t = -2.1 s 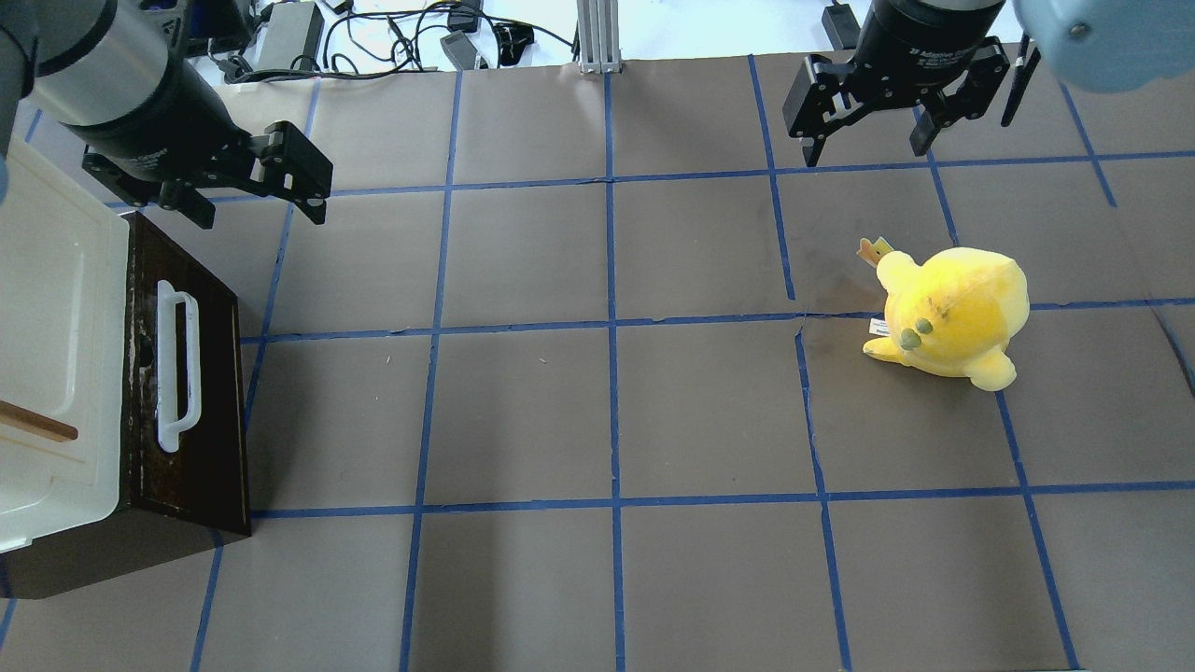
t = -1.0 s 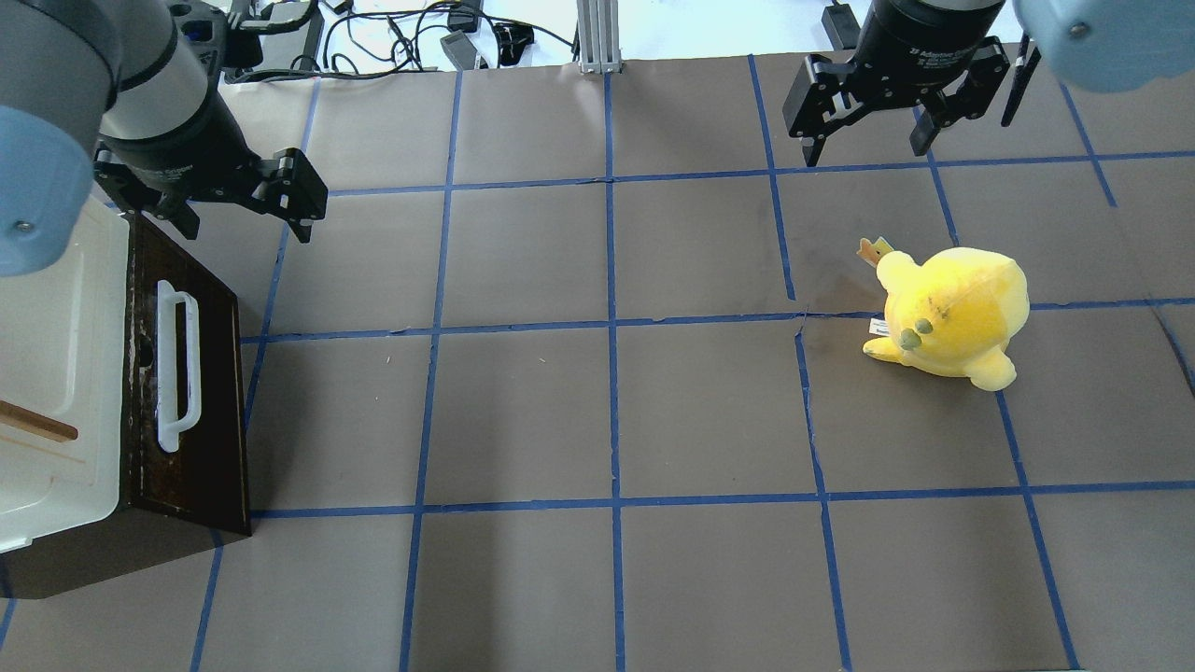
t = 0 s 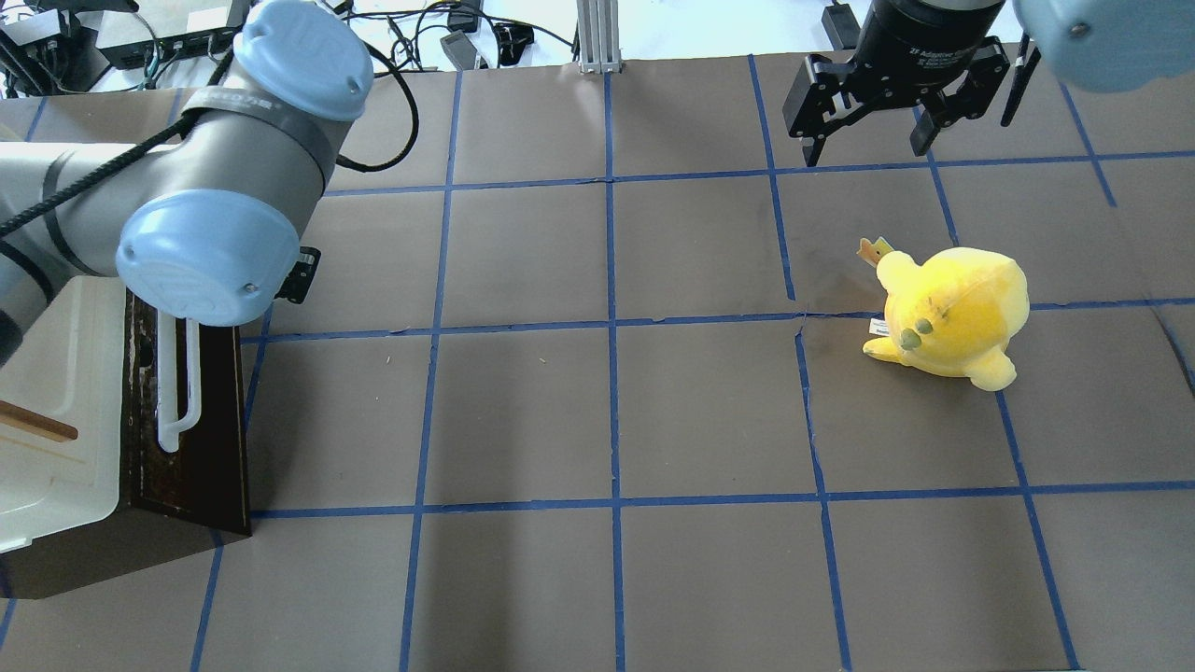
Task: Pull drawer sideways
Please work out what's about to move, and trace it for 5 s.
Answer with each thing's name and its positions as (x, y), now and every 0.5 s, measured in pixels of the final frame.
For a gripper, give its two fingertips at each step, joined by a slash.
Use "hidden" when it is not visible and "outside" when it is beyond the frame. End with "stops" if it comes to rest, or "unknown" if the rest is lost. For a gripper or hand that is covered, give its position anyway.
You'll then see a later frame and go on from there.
robot's left gripper: (154, 274)/(250, 310) (169, 285)/(249, 327) (167, 297)/(236, 340) (163, 305)/(227, 350) (164, 311)/(225, 357) (164, 323)/(219, 366) (158, 319)/(209, 361) (157, 321)/(204, 361) (159, 327)/(201, 363) stops

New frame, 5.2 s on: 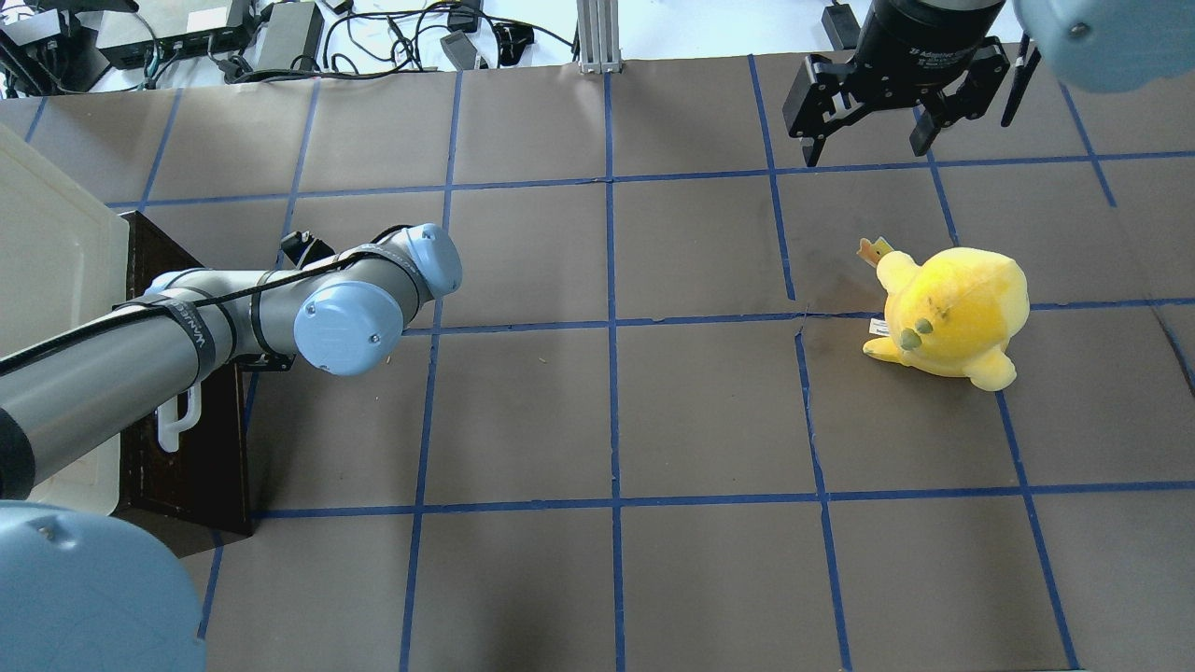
dark wooden drawer with white handle: (112, 377) (112, 377) (112, 377) (113, 377) (117, 375) (132, 372) (153, 367) (173, 365) (190, 362) (204, 358) (210, 358)
robot's left gripper: (165, 334)/(194, 359) (166, 336)/(192, 358) (169, 338)/(188, 355) (171, 339)/(187, 353) (175, 336)/(191, 350) (190, 329)/(206, 344) (214, 314)/(229, 329) (237, 313)/(252, 328) (261, 312)/(276, 327) (274, 308)/(288, 324) (274, 308)/(295, 331)

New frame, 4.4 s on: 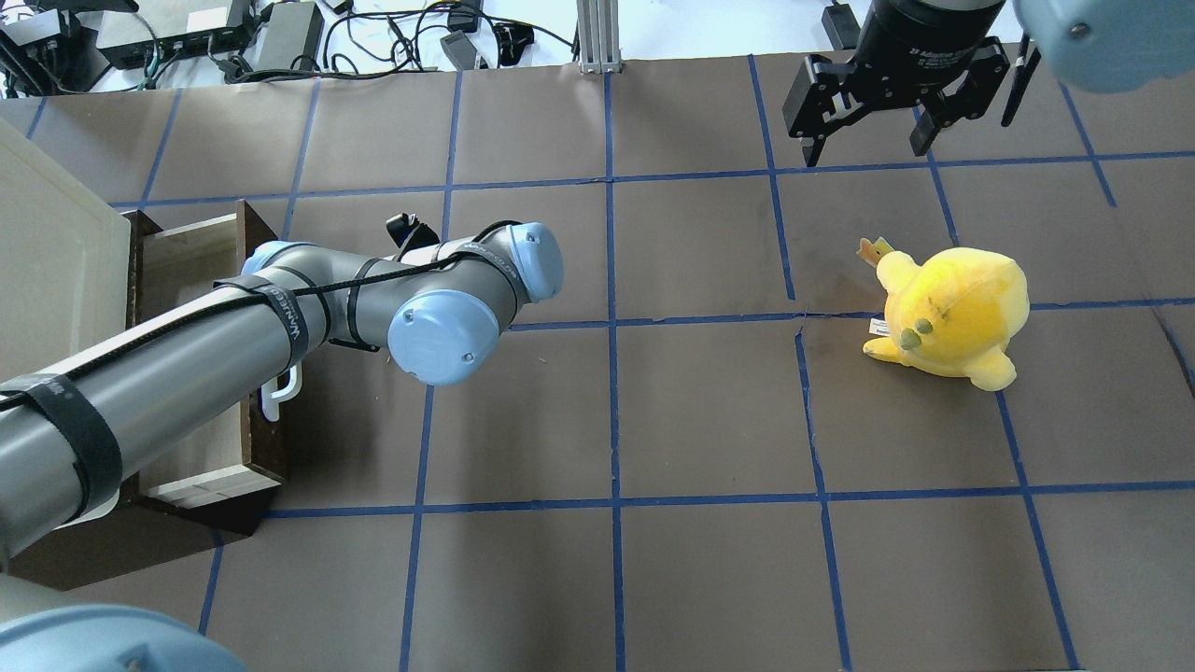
robot's left gripper: (273, 308)/(287, 323) (275, 311)/(291, 328) (268, 295)/(312, 339) (315, 293)/(384, 331) (351, 277)/(434, 305) (324, 258)/(422, 268) (268, 228)/(370, 224) (233, 184)/(333, 173) (232, 174)/(332, 164) (238, 191)/(338, 183) (241, 193)/(340, 187)

